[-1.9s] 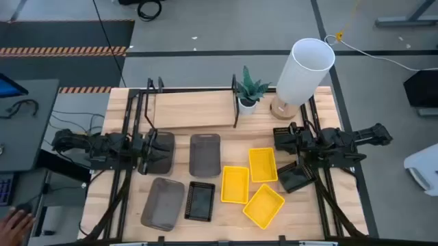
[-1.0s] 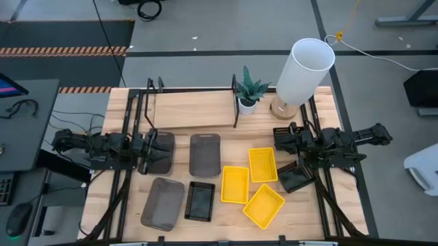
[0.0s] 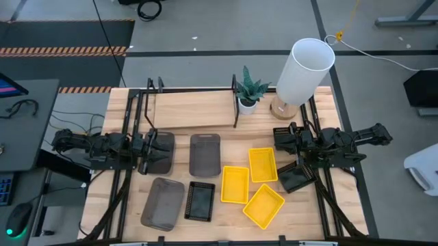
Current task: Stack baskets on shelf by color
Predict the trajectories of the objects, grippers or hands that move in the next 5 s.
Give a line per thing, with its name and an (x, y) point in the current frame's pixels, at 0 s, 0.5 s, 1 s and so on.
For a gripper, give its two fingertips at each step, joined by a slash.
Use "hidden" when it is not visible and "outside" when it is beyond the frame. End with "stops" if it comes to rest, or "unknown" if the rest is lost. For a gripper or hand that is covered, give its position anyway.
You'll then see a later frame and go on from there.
robot's right gripper: (274, 144)/(274, 144) (274, 144)/(274, 143) (282, 120)/(282, 120) (281, 124)/(281, 124) (272, 145)/(272, 144) (274, 158)/(274, 157) (283, 166)/(284, 161) (289, 172)/(288, 164) (288, 171)/(286, 166) (286, 171)/(286, 170) (291, 167)/(291, 167)

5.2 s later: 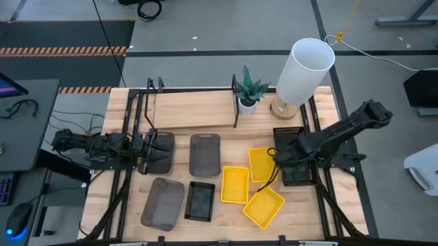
black mesh basket: (298, 172) (295, 153) (292, 139) stops
robot's right gripper: (292, 163)/(292, 163) (289, 141)/(289, 141) (288, 128)/(288, 128) (288, 131)/(288, 130) (287, 135)/(287, 129) (280, 137)/(281, 129) (268, 158)/(268, 149) (259, 184)/(259, 174) (270, 193)/(274, 183) (272, 193)/(277, 183) (275, 196)/(281, 187)

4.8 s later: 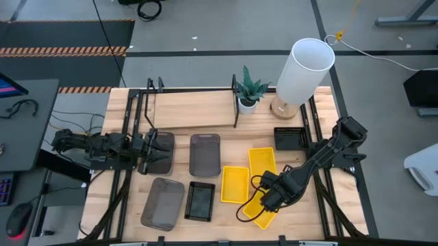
yellow basket: (264, 206) (264, 206) (265, 206) (270, 205) (274, 206) (275, 201) (271, 186) (267, 172) (265, 164) (265, 169) (266, 172)
robot's right gripper: (275, 196)/(281, 186) (273, 199)/(279, 190) (276, 199)/(281, 191) (281, 197)/(285, 190) (286, 196)/(287, 192) (290, 195)/(290, 194) (287, 181)/(287, 181) (273, 151)/(273, 150) (266, 145)/(266, 145) (269, 151)/(269, 151) (274, 161)/(274, 156)

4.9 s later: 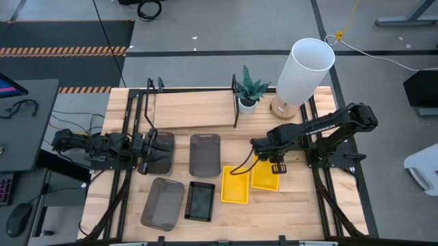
yellow basket: (235, 184) (235, 184) (235, 184) (235, 184) (236, 185) (242, 181) (250, 175) (257, 174) (265, 172) stops
robot's right gripper: (273, 161)/(273, 157) (257, 159)/(258, 151) (237, 173)/(237, 164) (235, 173)/(234, 163) (234, 175)/(234, 169) (235, 169)/(235, 168) (253, 154)/(253, 153) (266, 156)/(266, 156) (265, 160)/(265, 157) (261, 158)/(261, 153) (244, 185)/(244, 179)

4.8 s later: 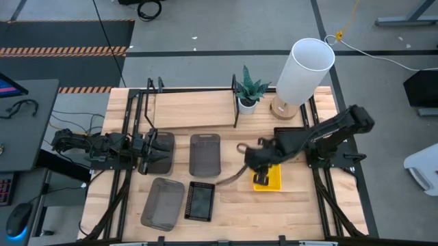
black mesh basket: (200, 201) (200, 201) (200, 201) (200, 201) (200, 201) (200, 201) (201, 201) (204, 199) (208, 193) (243, 163) (279, 136)
robot's right gripper: (253, 170)/(254, 165) (227, 203)/(227, 197) (216, 216)/(215, 209) (213, 215)/(210, 207) (218, 212)/(212, 205) (218, 209)/(211, 204) (214, 207)/(209, 205) (213, 208)/(213, 208) (217, 201)/(217, 201) (248, 174)/(248, 174) (278, 151)/(278, 151)

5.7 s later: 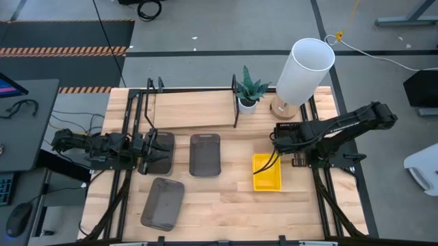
yellow basket: (267, 173) (267, 173) (267, 173) (267, 173) (267, 173) (266, 179) (266, 180) (266, 180) (266, 180) (259, 179) (252, 177)
yellow basket: (267, 174) (267, 174) (267, 174) (267, 174) (267, 174) (266, 180) (266, 181) (266, 181) (266, 181) (259, 180) (252, 178)
yellow basket: (267, 172) (267, 172) (267, 172) (267, 172) (266, 172) (266, 179) (266, 180) (266, 180) (266, 180) (259, 179) (252, 177)
robot's right gripper: (294, 148)/(294, 148) (292, 148)/(292, 146) (292, 148)/(292, 145) (272, 145)/(273, 142) (262, 152)/(262, 149) (258, 158)/(258, 155) (259, 194)/(259, 189) (261, 200)/(262, 191) (262, 204)/(262, 195) (262, 202)/(263, 193) (263, 198)/(263, 198)

